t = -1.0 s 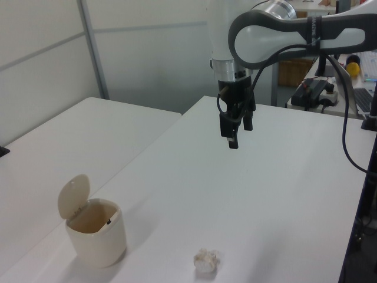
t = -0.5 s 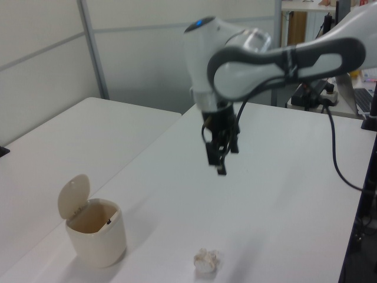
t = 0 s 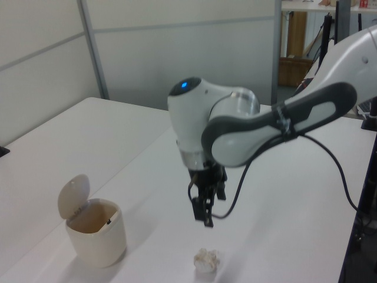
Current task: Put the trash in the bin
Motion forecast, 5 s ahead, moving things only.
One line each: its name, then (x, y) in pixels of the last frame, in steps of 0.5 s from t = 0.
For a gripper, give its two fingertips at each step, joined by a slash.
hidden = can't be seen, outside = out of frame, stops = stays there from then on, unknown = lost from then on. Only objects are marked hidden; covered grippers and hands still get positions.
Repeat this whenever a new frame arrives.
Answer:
crumpled white paper ball: (206, 261) (206, 261) (208, 261) (201, 251) (176, 230) (147, 211) (114, 203) (99, 202) (95, 233) hidden hidden
gripper: (222, 199)/(210, 224) (217, 240)/(205, 270) (217, 253)/(207, 279) (207, 256)/(203, 265) (179, 225)/(174, 233) (150, 206)/(145, 211) (114, 202)/(109, 205) (104, 198)/(87, 205) (116, 193)/(85, 207) (159, 182)/(134, 202) (200, 142)/(183, 161)

